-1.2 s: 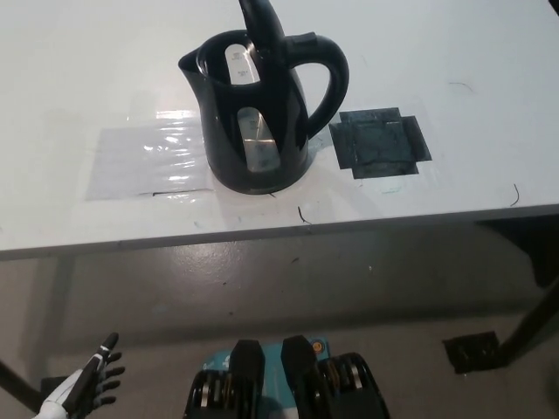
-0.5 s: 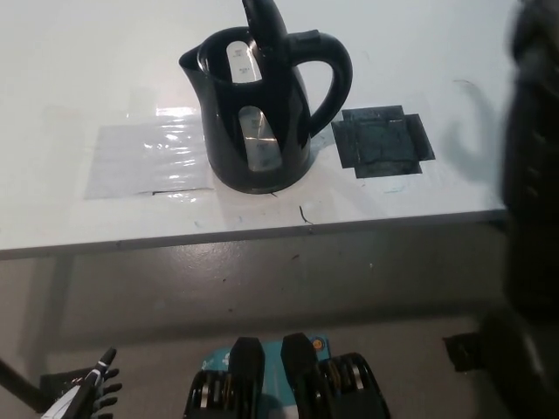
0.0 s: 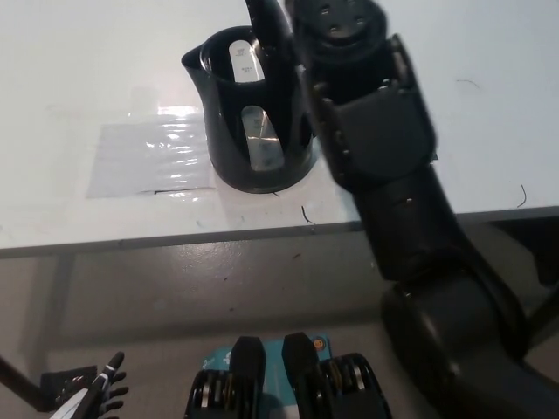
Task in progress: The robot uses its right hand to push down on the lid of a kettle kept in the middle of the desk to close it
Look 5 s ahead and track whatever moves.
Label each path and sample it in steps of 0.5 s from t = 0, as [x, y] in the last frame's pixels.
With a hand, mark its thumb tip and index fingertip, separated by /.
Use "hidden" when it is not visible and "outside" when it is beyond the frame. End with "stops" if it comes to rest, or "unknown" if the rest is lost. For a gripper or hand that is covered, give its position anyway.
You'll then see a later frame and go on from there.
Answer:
black kettle lid: [263, 17] [263, 17] [263, 17] [259, 18] [243, 27] [239, 47] [240, 51] stops
left robot hand: [121, 354]/[125, 375] [128, 354]/[132, 375] [128, 354]/[132, 374] [129, 357]/[133, 378] [135, 356]/[138, 375] [155, 348]/[158, 368] [171, 339]/[174, 359] [170, 339]/[173, 359] [166, 349]/[170, 370] [164, 352]/[167, 374] [143, 348]/[148, 371]
right robot hand: outside outside outside [239, 2]/[261, 0] [221, 6]/[238, 0] [190, 3]/[207, 4] [163, 10]/[169, 7] [173, 14]/[179, 3] [239, 18]/[263, 6] [389, 68]/[411, 61] [498, 134]/[519, 135]

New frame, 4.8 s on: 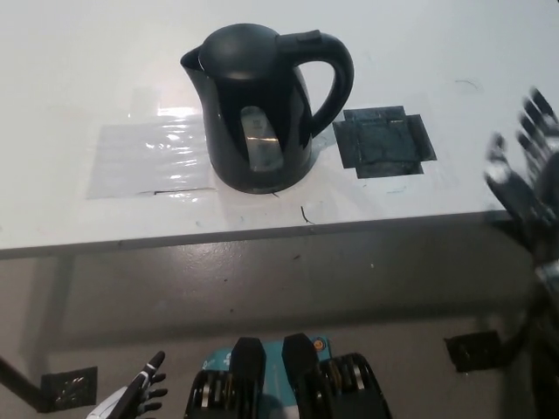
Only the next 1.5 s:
left robot hand: [162, 354]/[165, 376] [116, 340]/[121, 362] [117, 329]/[122, 351] [114, 321]/[121, 343]

